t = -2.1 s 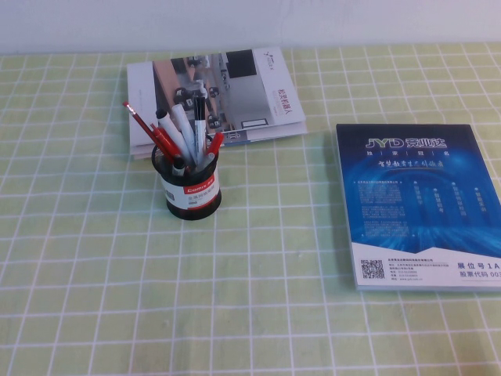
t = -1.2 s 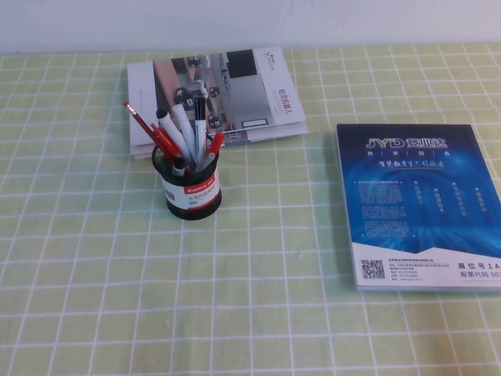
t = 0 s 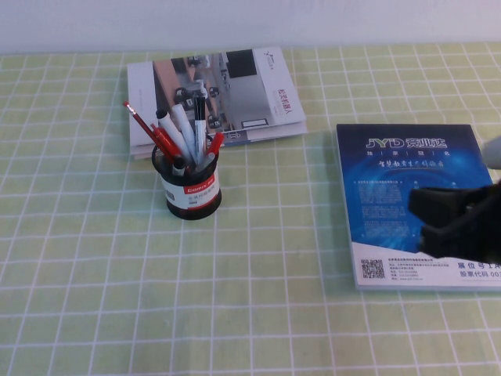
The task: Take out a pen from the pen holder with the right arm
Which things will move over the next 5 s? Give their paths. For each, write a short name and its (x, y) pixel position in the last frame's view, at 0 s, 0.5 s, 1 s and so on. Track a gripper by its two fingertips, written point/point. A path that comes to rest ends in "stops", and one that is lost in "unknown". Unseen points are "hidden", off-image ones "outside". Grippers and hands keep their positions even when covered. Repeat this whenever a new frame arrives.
white marker with black cap: (184, 186) (184, 186) (184, 186) (184, 186) (184, 186) hidden hidden (185, 128) (227, 160) (287, 204) (303, 212)
black robot gripper: (409, 202)/(415, 191) (265, 182)/(291, 166) (194, 182)/(222, 159) (158, 174)/(186, 152) (159, 160)/(186, 146) (167, 162)/(182, 153) (169, 134)/(182, 127) (170, 98)/(183, 93) (215, 117)/(229, 114) (277, 164)/(293, 163) (290, 177)/(306, 174)

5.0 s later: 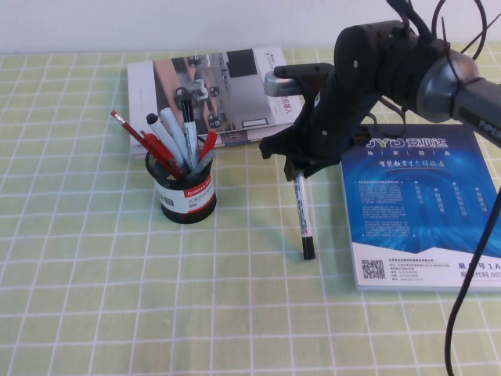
black robot gripper: (290, 177)/(306, 174) (290, 177)/(309, 174) (300, 183)/(324, 178) (366, 210)/(387, 201) (420, 231)/(438, 219) outside outside outside outside outside outside

